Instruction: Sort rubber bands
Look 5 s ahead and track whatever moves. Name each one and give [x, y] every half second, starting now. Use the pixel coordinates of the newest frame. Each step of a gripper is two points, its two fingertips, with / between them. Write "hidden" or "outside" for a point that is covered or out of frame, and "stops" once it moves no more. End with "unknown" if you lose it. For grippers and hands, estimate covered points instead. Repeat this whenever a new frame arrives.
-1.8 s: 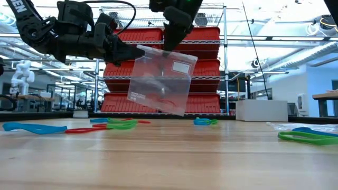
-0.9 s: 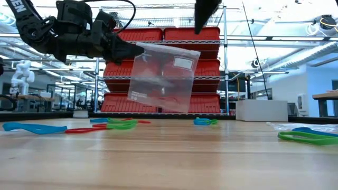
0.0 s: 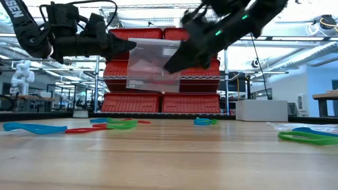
clear zip bag: [154, 65] [145, 65] [143, 65] [143, 67] [144, 66] [144, 64] stops
red rubber band: [160, 81] hidden hidden [149, 83] [149, 82] [149, 80] stops
red rubber band: [162, 68] hidden hidden hidden hidden hidden [157, 72] stops
red rubber band: [135, 121] [135, 121] [135, 121] [133, 106] [134, 78] [139, 42] [140, 19] [140, 19] [141, 19] [141, 18] [140, 15]
robot's left gripper: [134, 44]/[134, 43] [127, 44]/[127, 44] [126, 45]/[126, 45] [126, 46]/[126, 46] [127, 44]/[127, 44] [125, 39]/[125, 39] stops
robot's right gripper: [160, 73]/[165, 75] [129, 103]/[138, 104] [124, 122]/[133, 122] [128, 107]/[128, 107] [128, 32]/[128, 32] [137, 3]/[137, 3] [137, 3]/[137, 3] [138, 6]/[138, 6] [138, 5]/[138, 5] [137, 3]/[137, 3] outside

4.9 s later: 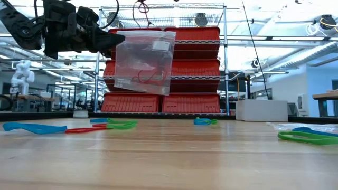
clear zip bag: [144, 62] [144, 62] [144, 62] [143, 63] [142, 65] [141, 67] [141, 66] [142, 67] [144, 67] [147, 69] [150, 71]
red rubber band: [148, 78] [148, 78] [148, 78] [147, 80] [145, 82] [144, 85] [142, 84] [145, 84] [146, 85] [150, 87] [154, 88]
red rubber band: [157, 72] [157, 72] [157, 72] [155, 73] [153, 76] [151, 78] [151, 77] [152, 78] [154, 78] [157, 80] [160, 81]
red rubber band: [140, 15] [140, 14] [139, 13] [139, 23] [139, 36] [140, 48] [145, 53] [148, 60] [149, 62] [151, 64] [153, 67]
robot's left gripper: [123, 38]/[123, 38] [123, 38]/[123, 38] [123, 38]/[123, 38] [123, 38]/[123, 38] [123, 38]/[123, 38] [125, 41]/[125, 41] [125, 38]/[125, 38] [125, 41]/[125, 41] [125, 41]/[125, 41] [126, 44]/[126, 44] [131, 50]/[131, 50]
robot's right gripper: outside outside outside [136, 10]/[136, 10] [141, 28]/[141, 28] [140, 35]/[140, 35] [139, 36]/[142, 37] [154, 21]/[157, 23] [178, 55]/[180, 57] [169, 62]/[169, 63] [165, 57]/[165, 57]

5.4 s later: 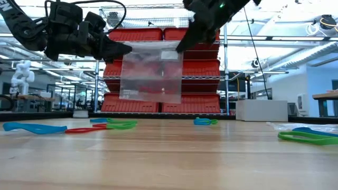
clear zip bag: [152, 72] [146, 72] [140, 71] [137, 73] [135, 75] [134, 77] stops
red rubber band: [156, 90] [148, 89] [143, 89] [140, 90] [138, 92] [136, 94] [136, 96] hidden hidden [136, 97] [135, 97]
red rubber band: [163, 83] [156, 83] [151, 83] [148, 84] [146, 86] [144, 88] [144, 89] hidden hidden [144, 90] [143, 90]
red rubber band: [155, 69] [150, 69] [146, 70] [143, 72] [141, 75] [141, 77] [140, 79] hidden hidden hidden [139, 82]
red rubber band: [88, 129] [88, 129] [88, 129] [88, 129] [88, 129] [88, 129] [88, 128] [89, 128] [90, 128] [89, 128] [100, 111]
robot's left gripper: [130, 49]/[130, 49] [128, 49]/[128, 49] [124, 48]/[124, 48] [122, 48]/[122, 48] [121, 52]/[121, 52] [120, 54]/[120, 54] [120, 55]/[120, 55] stops
robot's right gripper: [177, 49]/[178, 50] [150, 47]/[151, 52] [114, 89]/[114, 89] [100, 110]/[100, 110] [94, 105]/[94, 106] [84, 125]/[86, 125] [98, 125]/[98, 125] [105, 117]/[109, 117] [104, 127]/[116, 127] [108, 126]/[108, 126] [109, 77]/[109, 77]

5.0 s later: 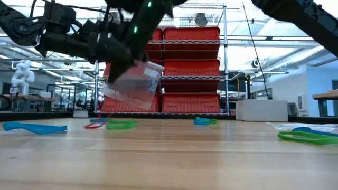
red rubber band: [100, 111] [118, 51] [139, 29] [144, 28] [146, 31] [148, 32] [144, 34] [141, 46] [141, 60] [140, 68] [136, 74]
robot's left gripper: [120, 57]/[120, 57] [121, 55]/[121, 55] [122, 52]/[122, 52] stops
robot's right gripper: [109, 77]/[109, 77] [125, 23]/[125, 23] [142, 1]/[142, 1] [144, 1]/[144, 1] [148, 6]/[148, 6] [150, 7]/[150, 7] [148, 11]/[148, 11] [141, 23]/[141, 23] [144, 38]/[144, 38] [143, 51]/[143, 51] [141, 48]/[144, 47]

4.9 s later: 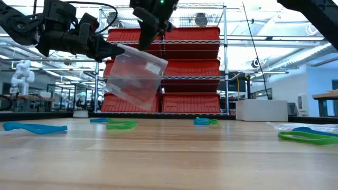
clear zip bag: [135, 77] [131, 83] [127, 90] [134, 96] [156, 105] [158, 107] [159, 113] [160, 119] [160, 117] [162, 111] [162, 103]
red rubber band: [135, 95] [131, 101] [128, 106] [133, 111] [155, 117] [156, 118] [155, 119] [154, 120] [154, 120] [153, 117] [149, 113]
red rubber band: [143, 90] [139, 96] [134, 103] [140, 109] [161, 116] [162, 117] [161, 118] [160, 120] [159, 119] [158, 115] [152, 108]
red rubber band: [139, 83] [135, 90] [131, 97] [137, 105] [157, 113] [159, 116] [159, 118] [159, 119] [158, 119] [159, 115] [157, 108]
red rubber band: [137, 72] [132, 83] [127, 93] [133, 102] [153, 113] [155, 116] [156, 118] [157, 120] [159, 119] [162, 114] [163, 108]
green rubber band: [122, 122] [122, 122] [122, 122] [122, 122] [122, 122] [122, 122] [122, 122] [122, 122] [124, 122] [127, 121] [133, 122]
robot's left gripper: [123, 51]/[123, 51] [119, 64]/[119, 64] [116, 67]/[116, 67] [133, 73]/[133, 73] [156, 84]/[157, 84] [159, 77]/[162, 78] [161, 77]/[162, 74] [151, 85]/[152, 81] [147, 84]/[149, 80] [145, 84]/[147, 80] [145, 84]/[146, 82]
robot's right gripper: [140, 50]/[143, 49] [170, 54]/[172, 53] [184, 83]/[187, 83] [195, 84]/[199, 86] [194, 84]/[199, 87] [173, 94]/[185, 102] [169, 98]/[183, 108] [172, 115]/[187, 124] [172, 111]/[173, 111] [175, 102]/[175, 102] [170, 87]/[170, 87]

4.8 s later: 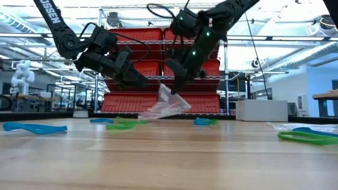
clear zip bag: [164, 105] [159, 101] [164, 98] [167, 94] [166, 93] [167, 93] [167, 93] [167, 93] [167, 94] [165, 94] [163, 95]
red rubber band: [153, 114] [143, 112] [149, 114] [154, 112] [154, 111] [154, 112] [155, 113] [154, 113] [154, 113] [151, 113] [146, 113]
red rubber band: [156, 109] [146, 105] [150, 106] [154, 104] [153, 103] [154, 104] [154, 105] [154, 105] [153, 105] [150, 105] [145, 105]
red rubber band: [161, 109] [152, 107] [158, 108] [161, 105] [161, 105] [161, 105] [162, 106] [162, 107] [161, 107] [158, 107] [154, 108]
red rubber band: [165, 109] [161, 106] [166, 105] [169, 103] [169, 102] [169, 103] [170, 104] [170, 105] [170, 105] [167, 106] [163, 107]
robot's left gripper: [145, 84]/[146, 81] [148, 82]/[147, 81] [148, 81]/[147, 79] [147, 66]/[144, 62] [151, 65]/[148, 60] [151, 64]/[150, 64] stops
robot's right gripper: [172, 93]/[172, 93] [167, 81]/[167, 81] [169, 78]/[169, 78] [172, 69]/[172, 69] [172, 69]/[172, 69] [171, 69]/[171, 69] [153, 53]/[156, 54] [152, 60]/[155, 60] [153, 63]/[153, 63] [162, 67]/[162, 67] [180, 79]/[180, 79]

